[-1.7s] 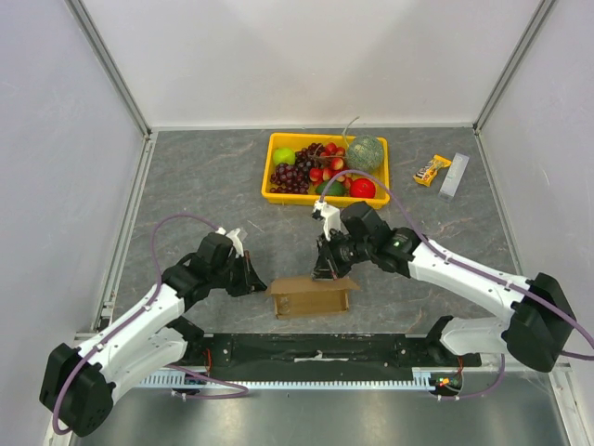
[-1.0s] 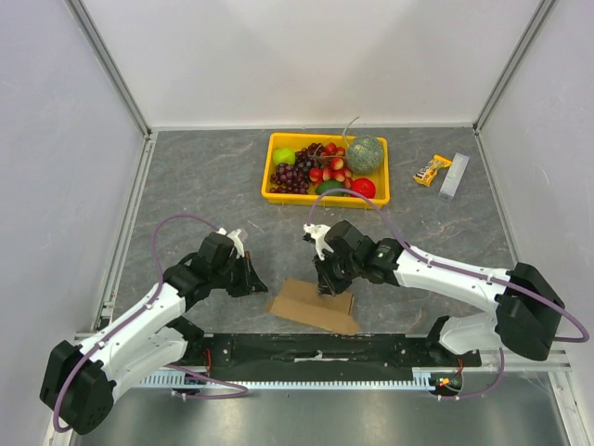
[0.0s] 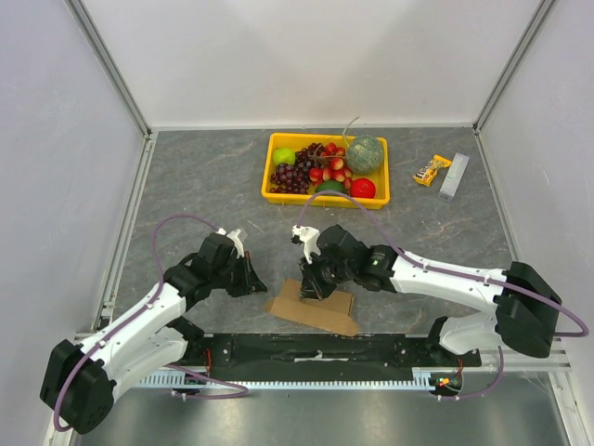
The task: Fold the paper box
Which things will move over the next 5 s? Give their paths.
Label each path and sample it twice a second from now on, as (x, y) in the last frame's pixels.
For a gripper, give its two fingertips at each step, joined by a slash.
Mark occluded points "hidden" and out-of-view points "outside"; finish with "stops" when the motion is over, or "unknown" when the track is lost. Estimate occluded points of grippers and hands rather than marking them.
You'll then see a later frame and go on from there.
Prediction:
brown cardboard box: (314, 306) (312, 313) (312, 315) (313, 315) (313, 315) (313, 315) (314, 303) (316, 289) (317, 274) stops
robot's left gripper: (265, 289)/(265, 289) (274, 295)/(274, 295) (274, 294)/(274, 294) (267, 290)/(267, 290) (273, 298)/(273, 298) (276, 303)/(276, 303) (283, 281)/(283, 281) (273, 260)/(277, 260) (269, 257)/(280, 257) (274, 280)/(290, 283) (275, 285)/(292, 288)
robot's right gripper: (300, 295)/(300, 295) (294, 305)/(294, 305) (297, 308)/(297, 308) (334, 281)/(336, 280) (368, 312)/(368, 312) (352, 314)/(352, 314) (356, 286)/(356, 286) (361, 261)/(364, 261) (355, 252)/(369, 249) (348, 270)/(365, 266) (344, 287)/(357, 284)

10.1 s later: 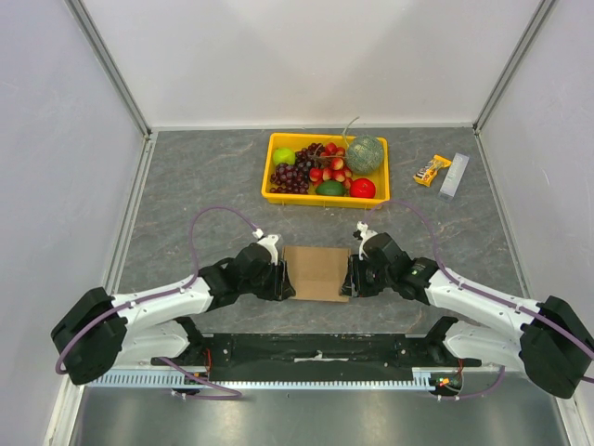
robot's right gripper: (341, 292)/(347, 291) (340, 291)/(352, 290) (344, 269)/(353, 267) (330, 255)/(336, 253) (323, 254)/(328, 251) (322, 250)/(327, 248) (322, 248)/(327, 246) (322, 247)/(327, 245) (330, 237)/(338, 234) stops

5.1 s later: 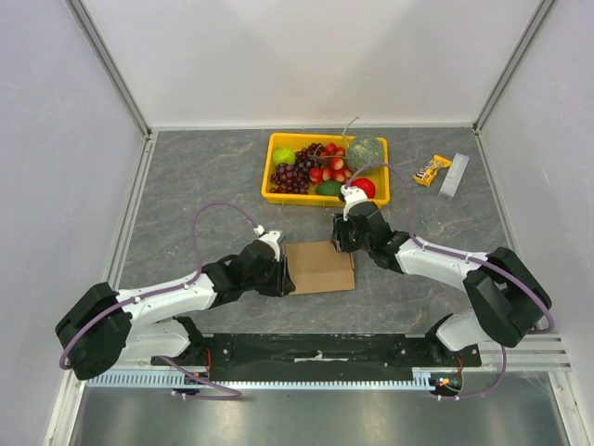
brown cardboard box: (319, 268) (319, 268) (319, 268) (318, 268) (317, 269) (316, 269) (316, 271) (323, 277) (328, 281) stops
robot's left gripper: (286, 286)/(294, 287) (288, 287)/(293, 288) (288, 287)/(293, 288) (283, 284)/(296, 286) (278, 282)/(297, 285) (278, 281)/(298, 284) (284, 284)/(303, 287) stops
robot's right gripper: (332, 239)/(341, 236) (332, 239)/(341, 237) (332, 239)/(341, 237) (332, 241)/(340, 238) (331, 241)/(339, 239) (331, 242)/(339, 239) (330, 243)/(338, 240) (331, 246)/(338, 243) (335, 251)/(342, 249) (337, 257)/(350, 251) (336, 257)/(348, 252)

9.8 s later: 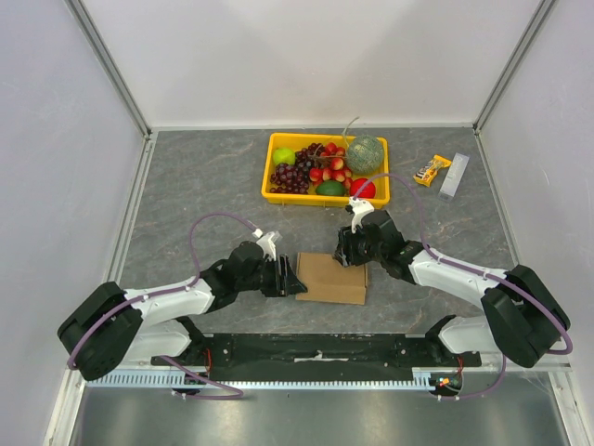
robot's left gripper: (296, 289)/(306, 289) (291, 286)/(305, 286) (282, 279)/(299, 279) (291, 282)/(306, 283) (290, 283)/(305, 284) (293, 272)/(311, 273) (296, 272)/(314, 274) (298, 271)/(315, 273) stops
robot's right gripper: (334, 256)/(345, 251) (334, 257)/(345, 253) (334, 257)/(345, 253) (334, 257)/(345, 253) (346, 254)/(362, 250) (363, 281)/(381, 281) (354, 298)/(369, 301) (351, 298)/(361, 302) (351, 300)/(359, 305) stops

